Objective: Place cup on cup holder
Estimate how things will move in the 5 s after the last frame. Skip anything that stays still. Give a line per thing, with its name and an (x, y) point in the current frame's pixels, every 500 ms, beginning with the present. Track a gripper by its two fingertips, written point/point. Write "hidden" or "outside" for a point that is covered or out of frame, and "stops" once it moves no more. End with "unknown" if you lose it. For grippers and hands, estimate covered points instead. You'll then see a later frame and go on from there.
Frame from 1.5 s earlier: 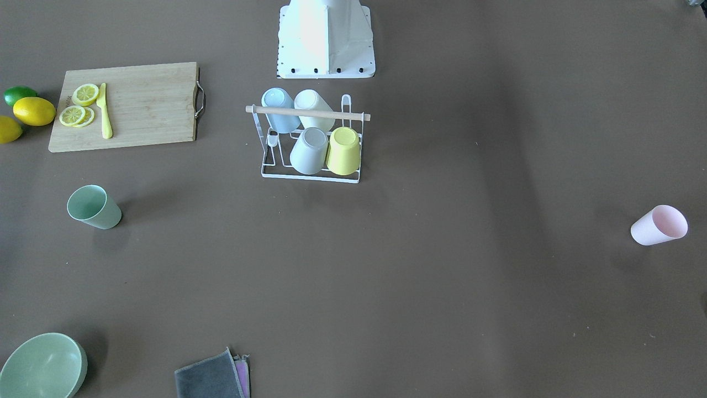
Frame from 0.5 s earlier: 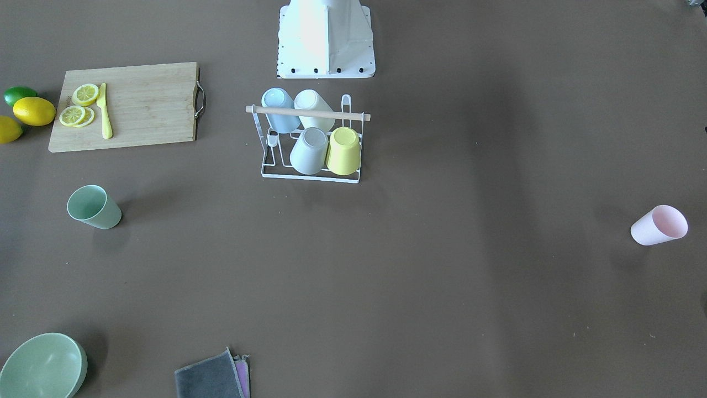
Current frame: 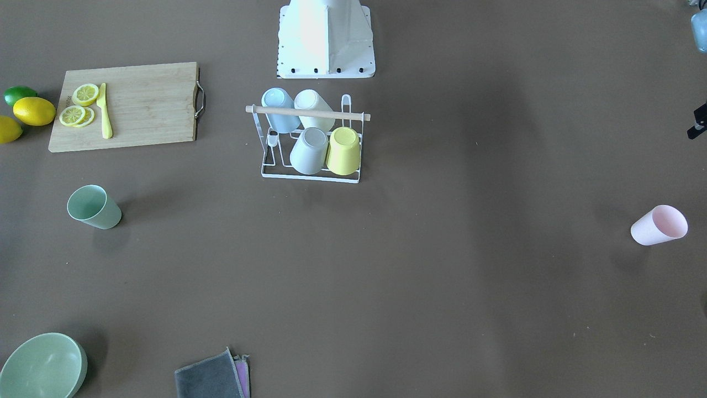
robot's left gripper: outside/(691, 136) outside/(689, 140) outside/(670, 141) outside/(665, 152) (701, 177)/(653, 156) (697, 182)/(656, 155) (699, 209)/(670, 173) (671, 231)/(661, 192) (660, 240)/(655, 201) (654, 243)/(651, 206) (654, 243)/(652, 206)
robot's right gripper: outside outside outside outside outside outside outside outside (26, 194)/outside (81, 219)/(29, 237) (113, 242)/(63, 260)

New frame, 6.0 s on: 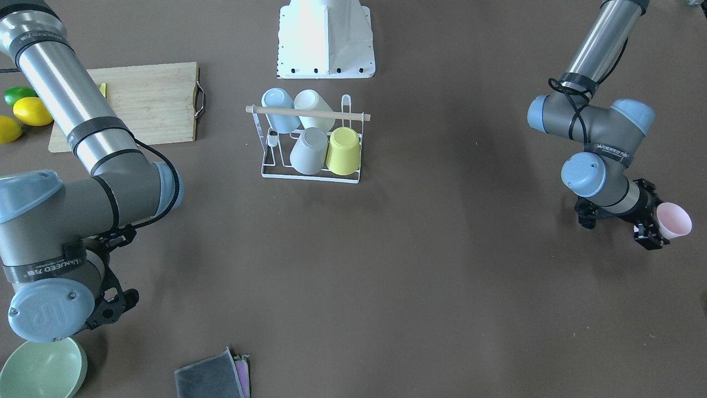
pink cup: (664, 223) (667, 222) (671, 220) (673, 221) (674, 223) (673, 223) (655, 212) (637, 201) (618, 190) (592, 187) (552, 161)
robot's left gripper: (665, 242)/(662, 207) (675, 240)/(671, 205) (681, 240)/(676, 206) (686, 239)/(682, 212) (701, 249)/(691, 221) (685, 245)/(673, 217) (676, 229)/(662, 204) (660, 223)/(645, 198) (626, 213)/(611, 188) (588, 210)/(572, 185) (554, 200)/(536, 176)
robot's right gripper: (117, 229)/(71, 252) (123, 219)/(80, 244) (122, 206)/(81, 233) (117, 204)/(79, 233) (121, 201)/(86, 231) (113, 201)/(80, 232) (107, 201)/(76, 234) (105, 199)/(75, 232) (104, 195)/(74, 228) (105, 190)/(76, 223) (102, 189)/(76, 220)

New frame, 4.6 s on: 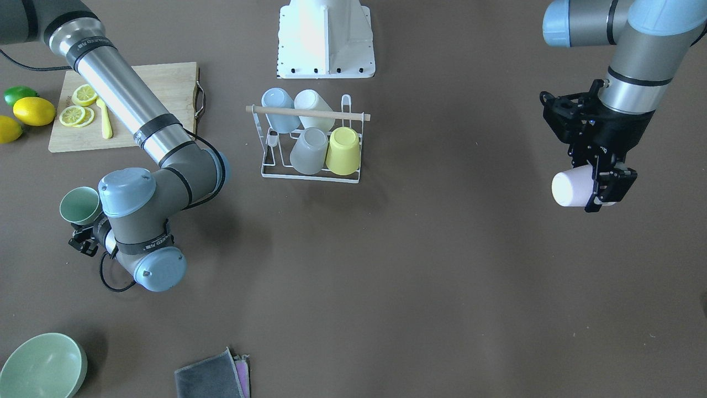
pink cup: (584, 186) (540, 151) (495, 116) (465, 89) (447, 69) (428, 48) (394, 34) (379, 46) (363, 58) (348, 70) (345, 77)
green cup: (86, 209) (83, 208) (81, 208) (99, 209) (135, 211) (170, 211) (190, 196) (184, 210) (179, 224) (173, 238) (211, 233)
robot's left gripper: (578, 209)/(561, 184) (546, 195)/(527, 171) (496, 151)/(481, 129) (444, 91)/(435, 69) (426, 59)/(421, 34) (414, 66)/(411, 40) (381, 49)/(381, 24) (355, 67)/(354, 45) (339, 74)/(339, 55) (335, 81)/(336, 63) (332, 89)/(332, 71)
robot's right gripper: (104, 189)/(76, 222) (100, 191)/(77, 217) (94, 192)/(71, 218) (104, 194)/(80, 223) (140, 198)/(115, 231) (187, 192)/(163, 228) (206, 178)/(188, 218) (198, 184)/(184, 223) (183, 205)/(168, 243) (187, 222)/(172, 260) (227, 221)/(209, 256)

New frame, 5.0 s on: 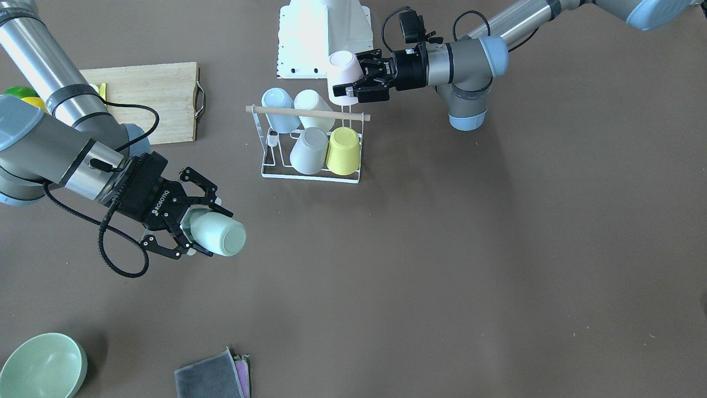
pink cup: (345, 77) (344, 80) (344, 82) (344, 86) (345, 95) (346, 103) (347, 110) stops
green cup: (214, 232) (235, 195) (256, 158) (271, 130) (270, 127) (269, 125) (268, 127) (267, 142) stops
robot's left gripper: (332, 90)/(331, 72) (333, 91)/(333, 73) (333, 93)/(333, 76) (333, 97)/(332, 78) (336, 99)/(334, 75) (349, 96)/(345, 72) (385, 108)/(375, 83) (429, 170)/(411, 143) (481, 207)/(456, 186) (529, 217)/(501, 198) (535, 213)/(503, 194)
robot's right gripper: (230, 220)/(212, 255) (259, 175)/(246, 210) (283, 127)/(275, 161) (287, 119)/(279, 151) (286, 117)/(278, 149) (284, 113)/(278, 145) (278, 109)/(272, 141) (274, 104)/(266, 142) (261, 96)/(253, 138) (198, 123)/(186, 165) (121, 170)/(93, 208)

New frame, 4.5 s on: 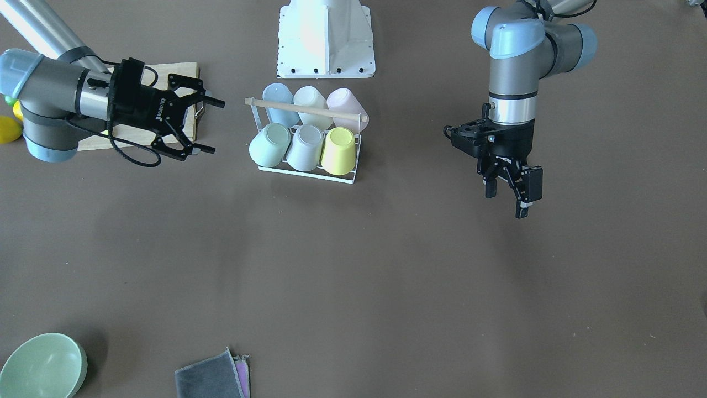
robot's left gripper: (529, 217)/(501, 198) (535, 213)/(503, 194) (569, 212)/(529, 188) (650, 198)/(599, 180) outside/(668, 162) outside outside outside outside/(706, 112) stops
robot's right gripper: (198, 123)/(186, 165) (121, 170)/(93, 208) (35, 173)/outside outside outside outside outside stops

